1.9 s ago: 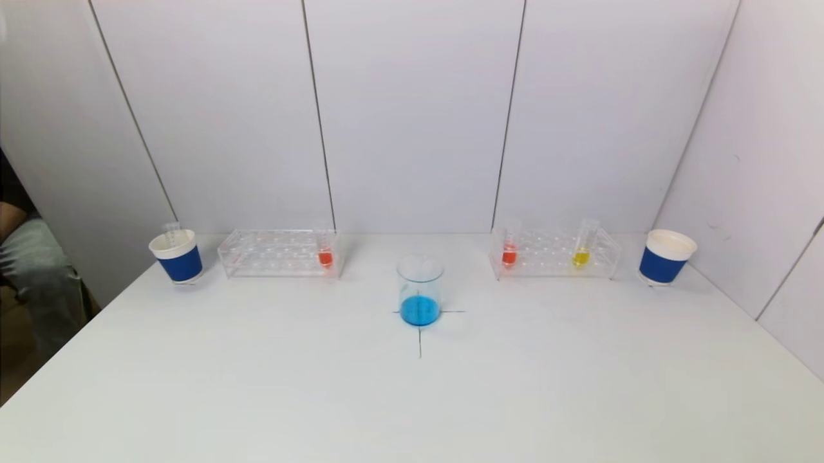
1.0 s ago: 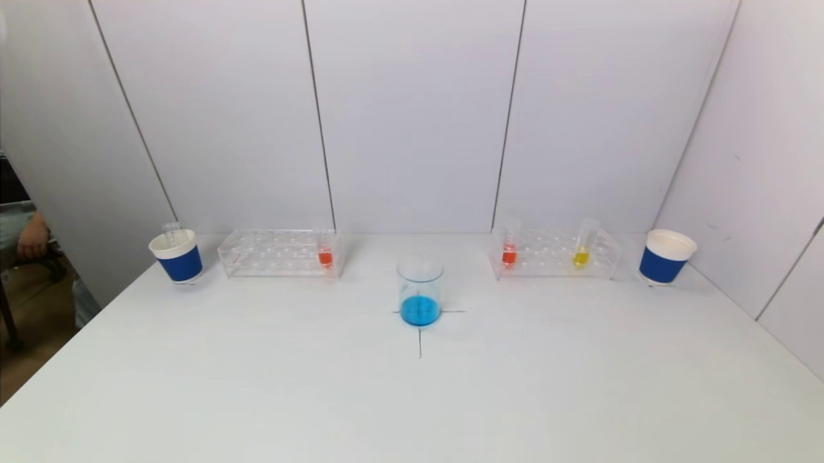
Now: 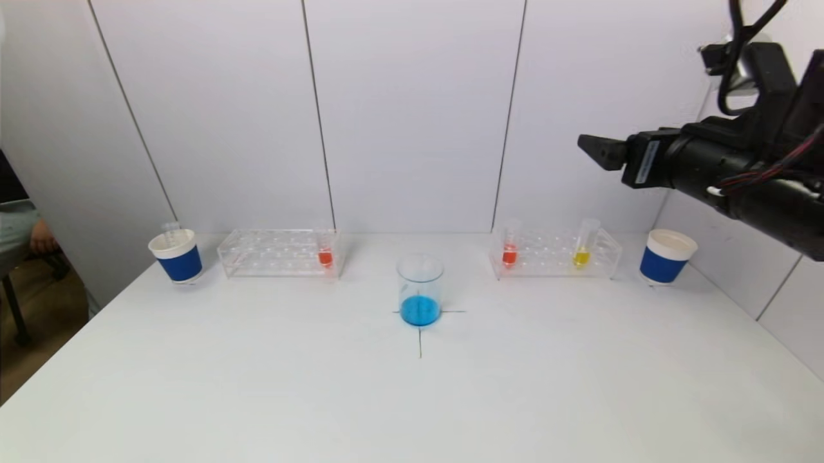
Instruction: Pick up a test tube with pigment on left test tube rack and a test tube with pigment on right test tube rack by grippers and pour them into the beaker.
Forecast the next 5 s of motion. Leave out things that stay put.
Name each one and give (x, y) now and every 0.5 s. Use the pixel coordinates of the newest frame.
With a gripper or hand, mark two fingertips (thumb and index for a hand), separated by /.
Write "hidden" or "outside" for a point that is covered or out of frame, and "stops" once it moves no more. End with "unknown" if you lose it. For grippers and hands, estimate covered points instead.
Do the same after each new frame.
robot's right gripper: (591, 131)/(667, 129) (537, 173)/(600, 170) (520, 197)/(577, 195) (511, 215)/(565, 213) (504, 228)/(556, 226) (501, 233)/(551, 231) (496, 226)/(545, 225) (493, 223)/(542, 223) stops

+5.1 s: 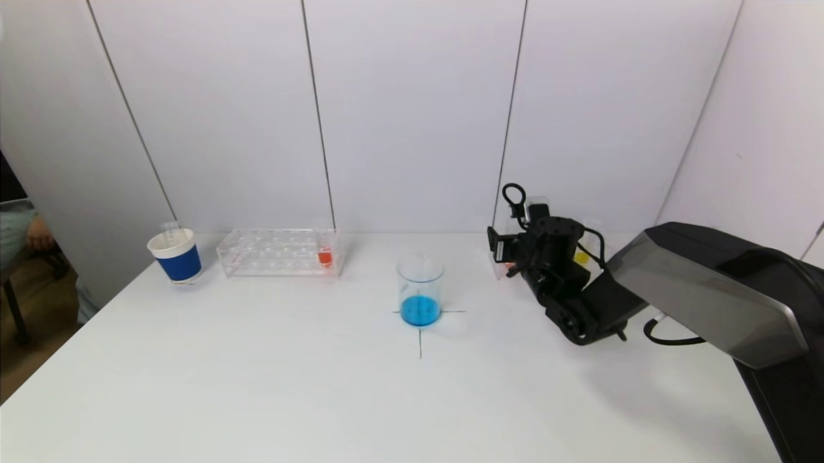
test tube with red pigment: (511, 244) (511, 244) (512, 242) (514, 234) (521, 209) (531, 146) (510, 137) (482, 143) (453, 149) (452, 182) (446, 206)
human hand: (53, 240)/(46, 251) (53, 240)/(46, 251) (53, 240)/(47, 251) (54, 240)/(48, 251) (54, 240)/(48, 251) (54, 240)/(48, 251) (40, 235)/(34, 246) (22, 229)/(17, 240) (4, 223)/(0, 234) (9, 236)/(4, 252) (15, 233)/(13, 250)
robot's right gripper: (495, 224)/(533, 223) (507, 223)/(519, 223) (507, 223)/(519, 223) (509, 216)/(522, 216) (516, 190)/(530, 190) (527, 122)/(542, 121) (507, 75)/(524, 74) (453, 88)/(467, 81) (435, 134)/(444, 120) (433, 177)/(437, 162) (428, 210)/(429, 195)

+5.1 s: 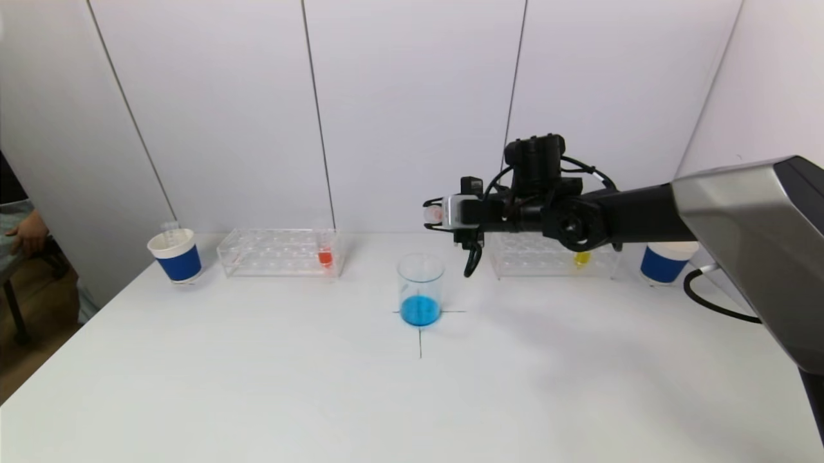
test tube with red pigment: (444, 212) (447, 220) (445, 221) (441, 224) (442, 225) (439, 221) (438, 219) (433, 218) (427, 216) (422, 219) (422, 210)
human hand: (17, 233)/(15, 250) (15, 233)/(15, 250) (17, 234)/(17, 251) (10, 241)/(15, 257) (3, 251)/(4, 268) outside outside outside outside outside outside
robot's right gripper: (427, 214)/(428, 199) (432, 220)/(430, 205) (430, 219)/(428, 205) (426, 222)/(422, 208) (429, 223)/(424, 211) (426, 220)/(420, 207) (425, 217)/(419, 205) (424, 215)/(418, 203) (412, 218)/(408, 203) (406, 217)/(402, 202) (405, 213)/(403, 197)

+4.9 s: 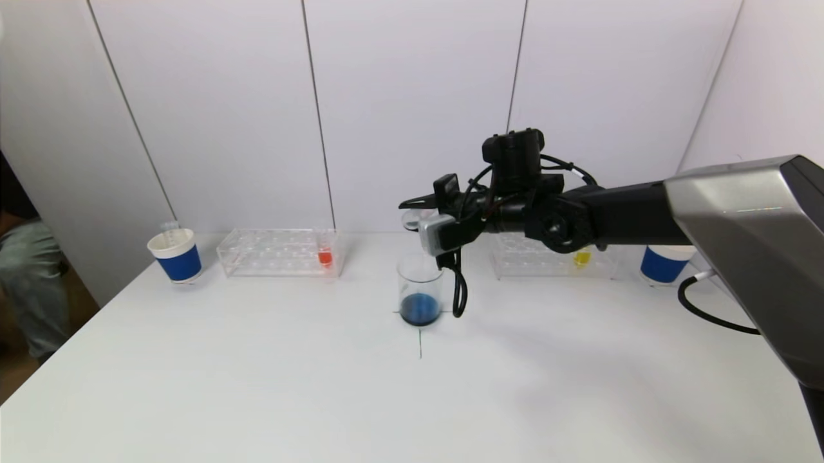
test tube with red pigment: (422, 217) (422, 191) (435, 152) (471, 112) (524, 113) (577, 101) (618, 113) (657, 131) (695, 148) (700, 168) (689, 180)
robot's right gripper: (406, 215)/(403, 200) (404, 195)/(404, 179) (416, 145)/(421, 129) (452, 90)/(465, 81) (512, 87)/(526, 82) (568, 73)/(583, 71) (623, 86)/(639, 84) (668, 102)/(685, 101) (691, 120)/(707, 120) (691, 144)/(707, 145) (683, 156)/(698, 157)

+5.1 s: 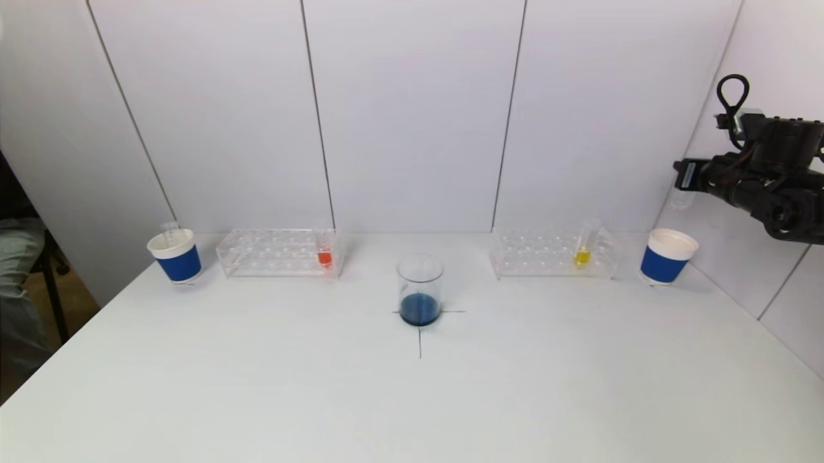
test tube with red pigment: (688, 181) (679, 194) (674, 208) (671, 222) (671, 233) (670, 238) (664, 246) stops
robot's right gripper: (682, 158)/(697, 159) (675, 172)/(690, 173) (671, 182)/(685, 184) (669, 194)/(684, 196) (672, 207)/(687, 209) (671, 212)/(686, 213) (667, 209)/(690, 213) (653, 207)/(705, 214) (653, 197)/(708, 204) (639, 202)/(699, 206) (661, 243)/(731, 243)

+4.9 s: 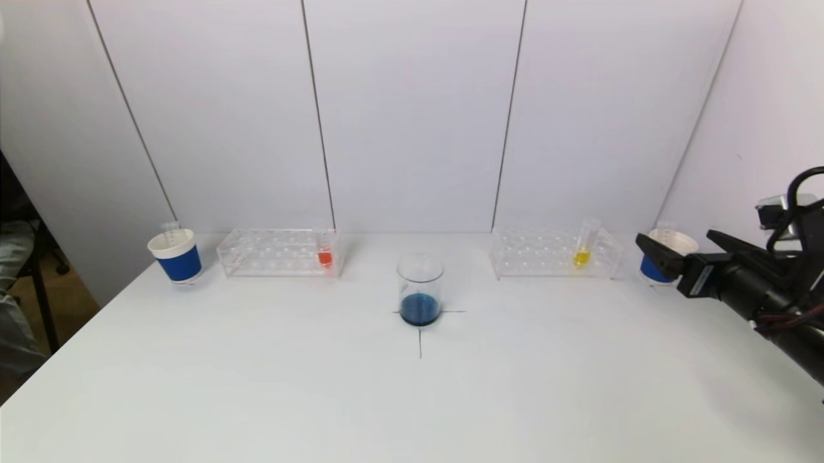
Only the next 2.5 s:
robot's right gripper: (649, 229)/(716, 230) (709, 270)/(787, 269) (794, 320)/outside outside outside outside

